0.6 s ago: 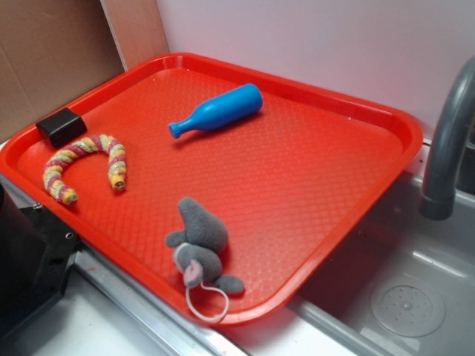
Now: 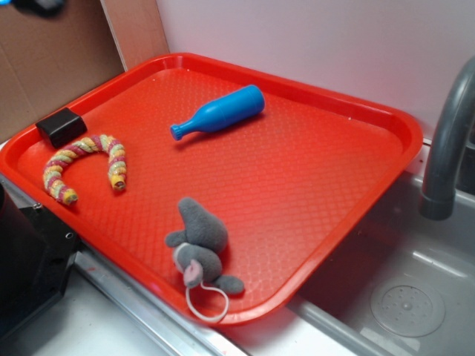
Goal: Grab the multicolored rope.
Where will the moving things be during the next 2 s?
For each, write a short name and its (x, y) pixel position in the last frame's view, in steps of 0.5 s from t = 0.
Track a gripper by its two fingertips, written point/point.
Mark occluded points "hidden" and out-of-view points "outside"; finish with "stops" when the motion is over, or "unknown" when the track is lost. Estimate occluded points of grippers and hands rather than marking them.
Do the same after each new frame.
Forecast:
black robot gripper: (3, 5)/(36, 16) (55, 105)/(97, 106) (102, 175)/(145, 171) (114, 171)/(136, 169) (104, 154)/(120, 154)

